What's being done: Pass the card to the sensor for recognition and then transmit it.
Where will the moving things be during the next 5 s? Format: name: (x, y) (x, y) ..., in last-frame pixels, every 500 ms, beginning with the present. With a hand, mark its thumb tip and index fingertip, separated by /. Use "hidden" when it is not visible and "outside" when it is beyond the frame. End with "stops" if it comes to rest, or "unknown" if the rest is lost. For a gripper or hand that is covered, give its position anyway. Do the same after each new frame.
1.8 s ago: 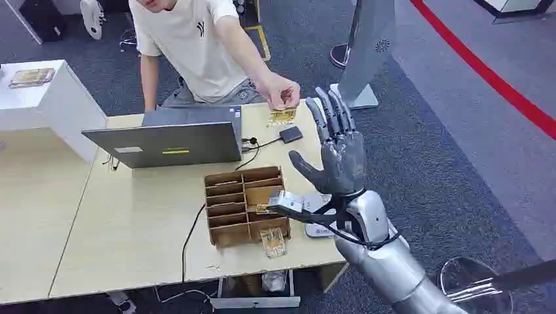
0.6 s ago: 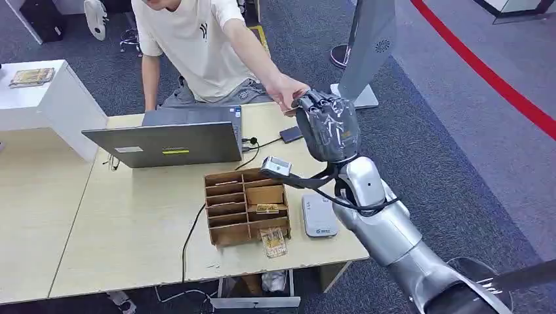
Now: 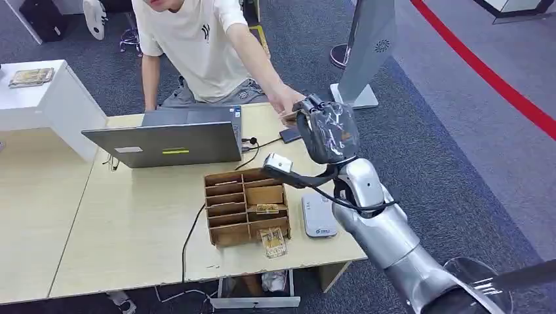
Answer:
yellow printed card: (295, 115) (312, 118) (329, 120) (341, 125) (346, 132) (346, 136) (341, 155) (337, 173) (335, 183) (332, 193) (333, 196)
gray robot hand: (300, 114)/(295, 108) (322, 117)/(316, 111) (345, 120)/(337, 113) (360, 125)/(353, 118) (363, 132)/(358, 125) (362, 137)/(358, 129) (356, 155)/(355, 147) (350, 174)/(351, 165) (347, 184)/(349, 175) (343, 193)/(346, 185) (343, 195)/(346, 186)
human hand on the right: (288, 116)/(301, 112) (294, 121)/(310, 119) (300, 126)/(320, 127) (299, 129)/(318, 135) (279, 125)/(292, 136) (247, 99)/(253, 106) (251, 99)/(257, 106) (255, 100)/(261, 106) (259, 100)/(264, 106) (263, 100)/(267, 106) (267, 100)/(270, 106)

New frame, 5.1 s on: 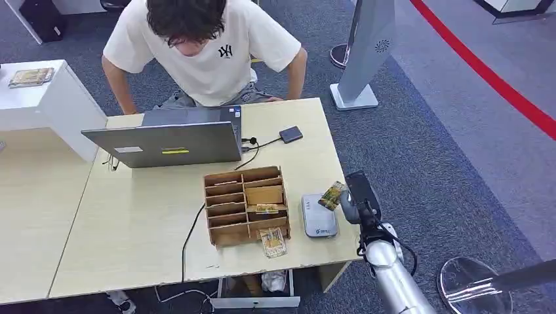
yellow printed card: (333, 196) (332, 194) (331, 189) (327, 190) (322, 201) (322, 205) (321, 209) stops
gray robot hand: (343, 195)/(347, 186) (341, 193)/(344, 184) (341, 186)/(344, 178) (338, 188)/(340, 180) (333, 199)/(336, 190) (332, 202)/(336, 193) (330, 203)/(334, 194) (328, 204)/(331, 195) stops

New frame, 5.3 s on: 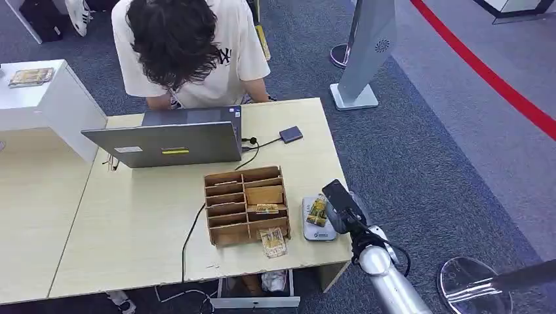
yellow printed card: (318, 212) (318, 212) (317, 211) (318, 211) (317, 211) (316, 211) (316, 211) (316, 210) (315, 200) (312, 182) (297, 161)
gray robot hand: (328, 205)/(328, 196) (328, 205)/(328, 196) (328, 206)/(328, 197) (328, 206)/(328, 197) (326, 206)/(328, 197) (326, 206)/(328, 197) (326, 206)/(328, 197) (326, 205)/(328, 196) (326, 195)/(324, 188) (324, 177)/(320, 171) (309, 156)/(303, 149)

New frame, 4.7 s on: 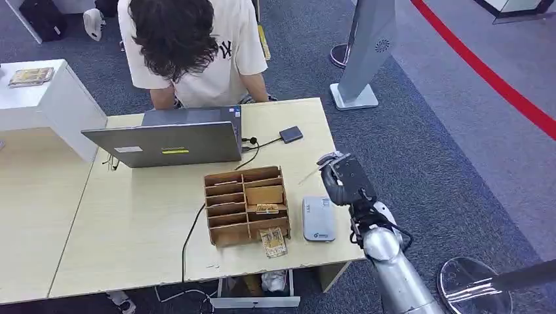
yellow printed card: (311, 174) (287, 153) (276, 128) (285, 100) (294, 72) (289, 61) (263, 76) (238, 91) hidden hidden hidden
gray robot hand: (323, 170)/(318, 163) (299, 147)/(293, 139) (287, 123)/(281, 115) (293, 98)/(288, 90) (299, 74)/(295, 65) (301, 61)/(300, 47) (297, 66)/(304, 43) (293, 72)/(307, 38) (270, 96)/(293, 50) (258, 125)/(282, 77) (261, 152)/(282, 105)
human hand on the right: outside outside outside outside outside (284, 65)/(288, 71) (261, 77)/(265, 83) (238, 89)/(242, 95) (230, 100)/(233, 105) (230, 104)/(234, 108) outside
human hand on the left: outside outside outside outside outside (165, 109)/(156, 112) (165, 108)/(157, 111) (165, 108)/(157, 110) (170, 57)/(179, 58) (178, 30)/(197, 29) (197, 48)/(212, 50)

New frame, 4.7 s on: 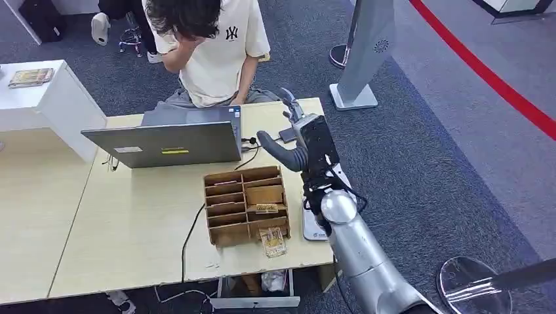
gray robot hand: (260, 134)/(281, 89) (261, 165)/(282, 116) (263, 196)/(283, 142) (259, 213)/(283, 153) (266, 214)/(277, 176) (279, 209)/(275, 204) (280, 212)/(277, 204) (278, 220)/(277, 201) (275, 225)/(274, 199) (271, 223)/(268, 200) (269, 218)/(268, 196)
human hand on the left: (181, 34)/(200, 33) (207, 57)/(219, 62) (234, 81)/(239, 90) (204, 106)/(207, 112) outside outside outside outside outside outside outside

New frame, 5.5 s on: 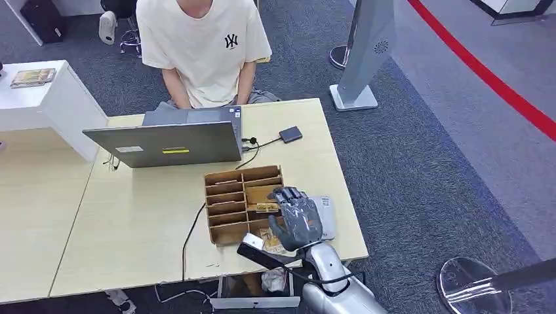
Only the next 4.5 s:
yellow printed card: (268, 210) (268, 210) (268, 210) (268, 209) (269, 208) (275, 197) (281, 186) (287, 183) (287, 179) (284, 172)
gray robot hand: (271, 217)/(269, 197) (274, 219)/(271, 199) (277, 214)/(274, 204) (278, 211)/(275, 205) (279, 210)/(276, 203) (288, 199)/(285, 192) (298, 188)/(295, 181) (304, 185)/(302, 177) (305, 181)/(302, 174) (303, 174)/(300, 167)
human hand on the right: outside outside outside outside outside outside outside outside (233, 103)/(238, 110) (254, 104)/(262, 115)

